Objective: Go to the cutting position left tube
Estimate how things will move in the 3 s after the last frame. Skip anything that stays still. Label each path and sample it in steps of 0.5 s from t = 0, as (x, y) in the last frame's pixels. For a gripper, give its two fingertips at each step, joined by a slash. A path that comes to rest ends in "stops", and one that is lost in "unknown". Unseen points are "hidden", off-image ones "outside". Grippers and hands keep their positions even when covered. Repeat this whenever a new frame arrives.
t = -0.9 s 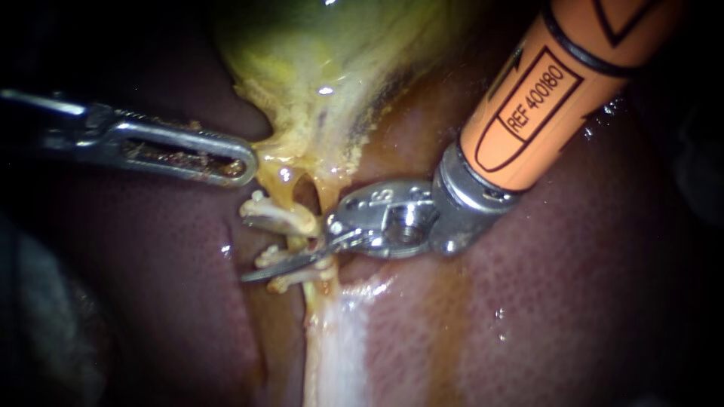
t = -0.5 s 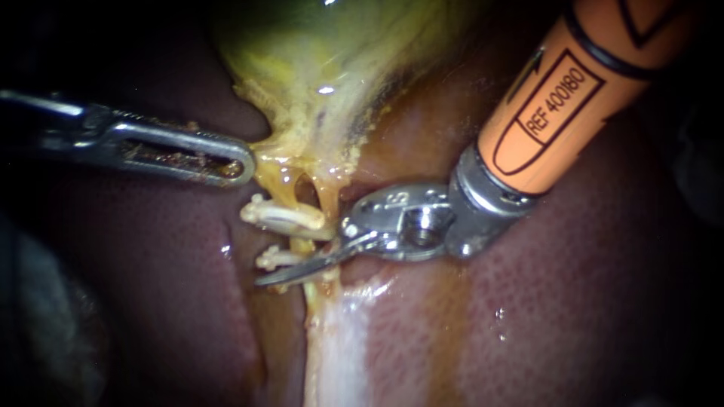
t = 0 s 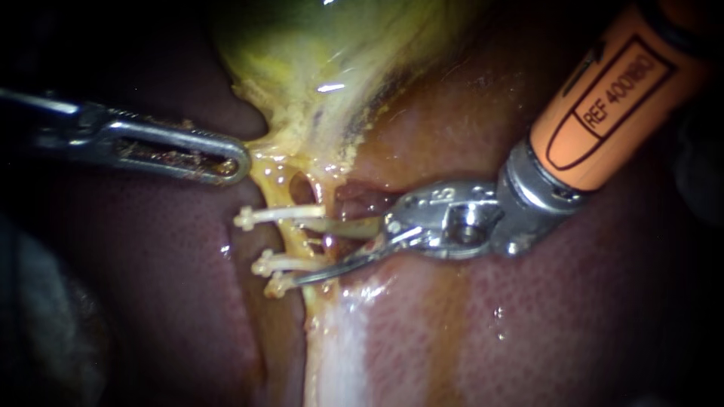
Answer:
yellowish duct with white clips: (293, 235) (292, 235) (291, 235) (289, 235) (289, 234) (279, 233) (268, 244)
right gripper (curved scissors): (284, 284)/(288, 222) (303, 278)/(305, 220) (300, 273)/(302, 216) (270, 273)/(276, 216) (238, 268)/(247, 218) (205, 269)/(215, 217) (183, 295)/(187, 241)

